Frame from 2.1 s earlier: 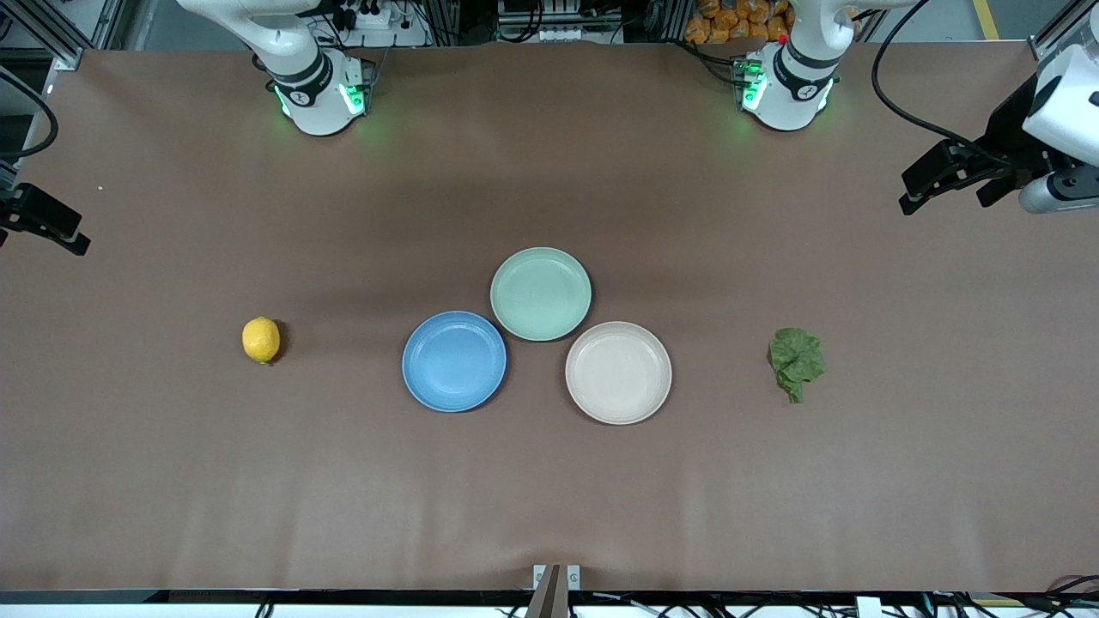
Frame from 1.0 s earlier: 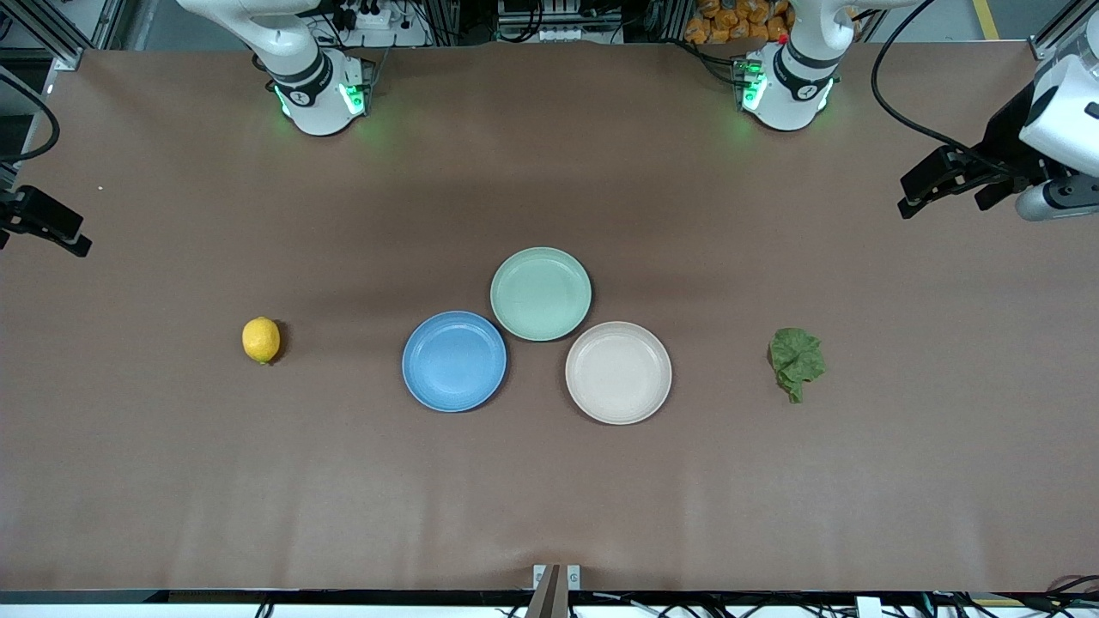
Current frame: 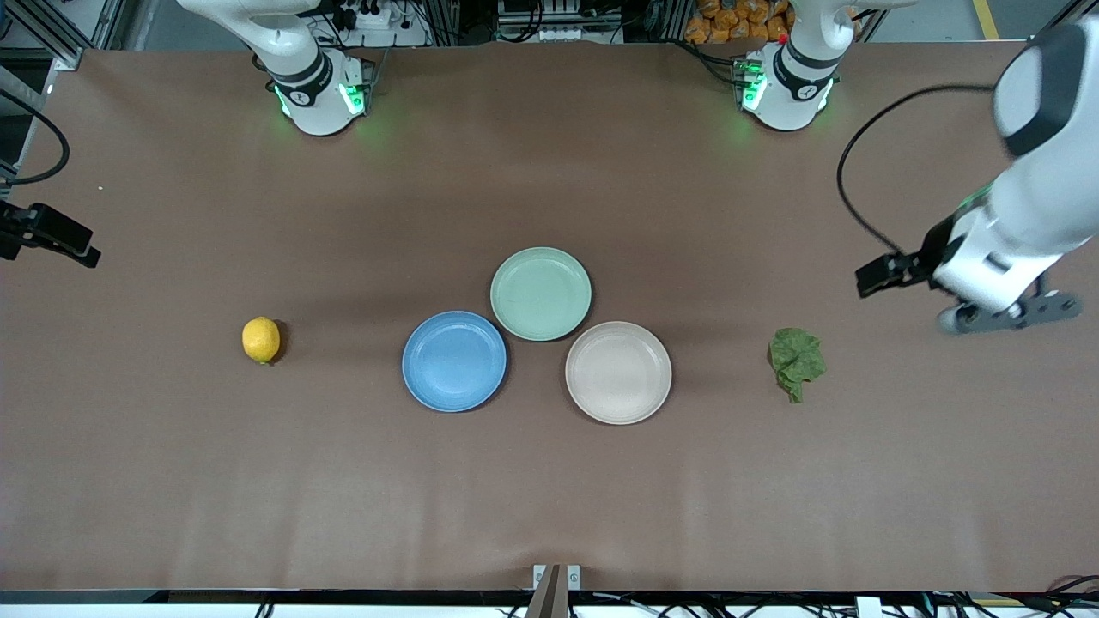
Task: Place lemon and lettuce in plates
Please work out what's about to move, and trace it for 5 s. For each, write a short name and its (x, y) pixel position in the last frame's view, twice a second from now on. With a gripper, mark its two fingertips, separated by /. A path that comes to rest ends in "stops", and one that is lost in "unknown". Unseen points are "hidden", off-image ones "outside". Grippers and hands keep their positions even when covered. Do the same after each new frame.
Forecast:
robot's left gripper: (863, 291)/(927, 283) (845, 310)/(908, 303) (829, 327)/(889, 320) (815, 355)/(871, 348) (806, 358)/(861, 351) (793, 373)/(845, 368) (778, 383)/(828, 379) (766, 374)/(812, 371) (770, 366)/(816, 365) (771, 364)/(817, 365) (785, 370)/(809, 370)
robot's right gripper: (20, 253)/(93, 260) (54, 277)/(121, 284) (109, 304)/(169, 310) (141, 312)/(197, 316) (182, 320)/(233, 324) (215, 327)/(261, 330) (230, 333)/(275, 336) (238, 338)/(281, 341) (239, 339)/(282, 342) (246, 340)/(279, 343) (249, 341)/(277, 343)

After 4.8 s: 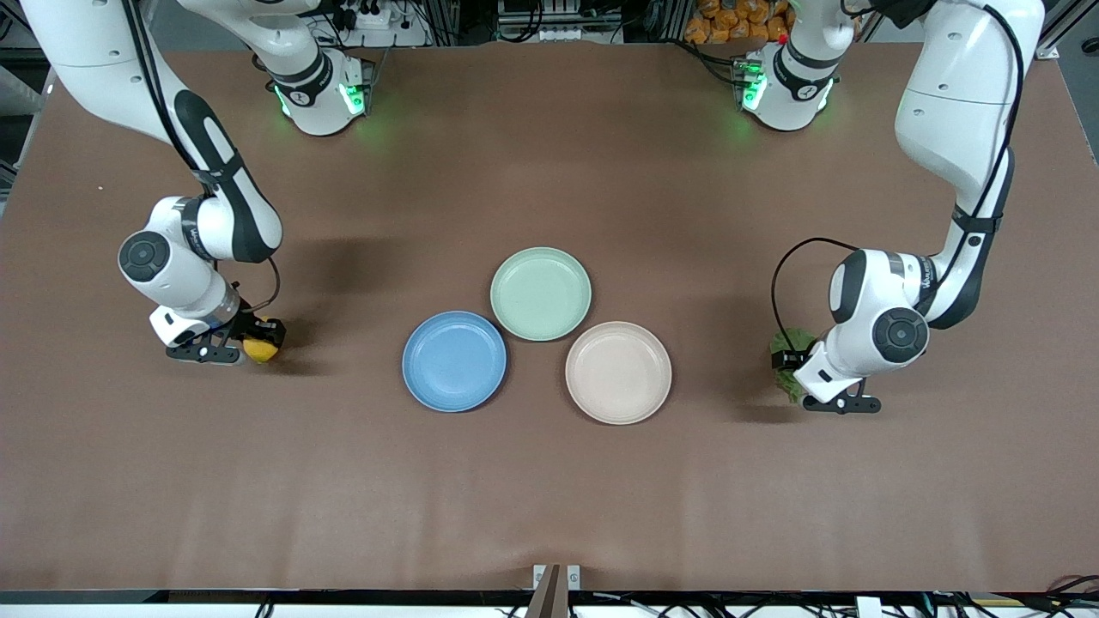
yellow lemon: (261, 340) (264, 341) (282, 350) (330, 352) (386, 352) (425, 354) (433, 354) (440, 353) stops
green lettuce leaf: (795, 364) (794, 369) (797, 374) (814, 387) (787, 387) (720, 373) (672, 367) (637, 363) stops
robot's left gripper: (781, 367)/(823, 367) (789, 371)/(798, 371) (797, 377)/(801, 378) (819, 393)/(824, 393) (789, 390)/(793, 390) (721, 377)/(725, 376) (670, 364)/(673, 363) (643, 361)/(666, 354) (684, 390)/(729, 375) (721, 387)/(767, 371) (749, 345)/(798, 334)
robot's right gripper: (249, 341)/(277, 343) (251, 341)/(280, 343) (270, 351)/(298, 352) (318, 354)/(347, 357) (376, 352)/(403, 358) (414, 354)/(440, 360) (423, 357)/(451, 360) (428, 356)/(456, 359) (429, 353)/(464, 357) (425, 359)/(469, 364) (405, 360)/(452, 365)

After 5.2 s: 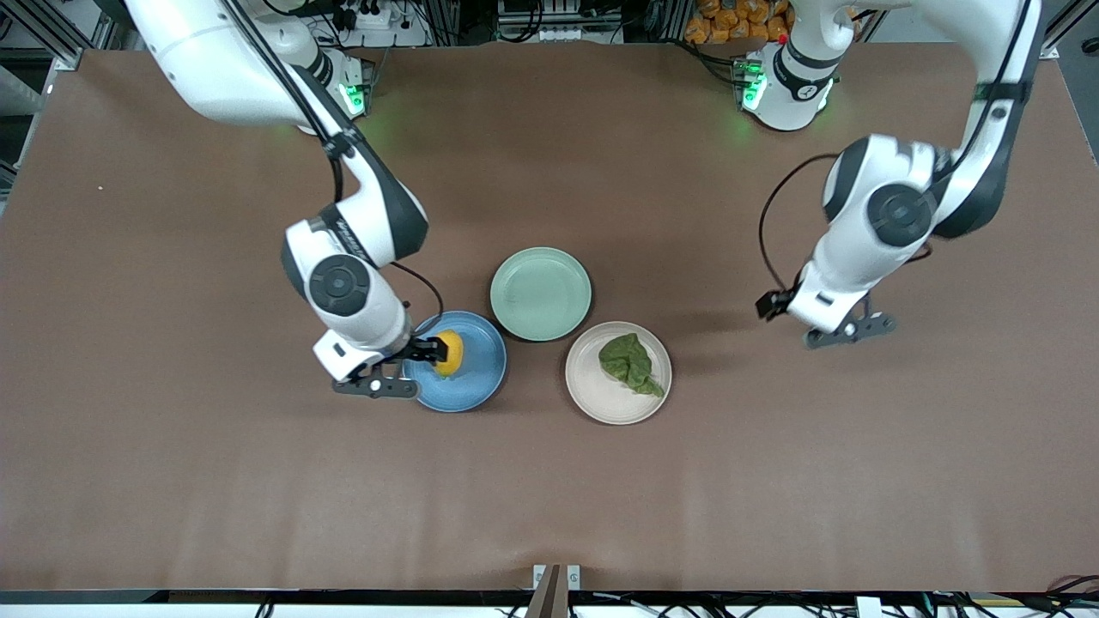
robot's left gripper: (769, 317)/(818, 306) (802, 297)/(853, 284) (822, 291)/(877, 277) (854, 258)/(917, 250) (886, 229)/(957, 221) (880, 219)/(954, 218) (868, 212)/(943, 212) (874, 207)/(949, 210) stops
robot's right gripper: (384, 357)/(433, 360) (320, 349)/(374, 348) (264, 327)/(322, 324) (199, 302)/(260, 304) (142, 277)/(206, 284) (100, 252)/(167, 263) (49, 219)/(119, 233) (32, 226)/(103, 241) (30, 227)/(101, 242) stops

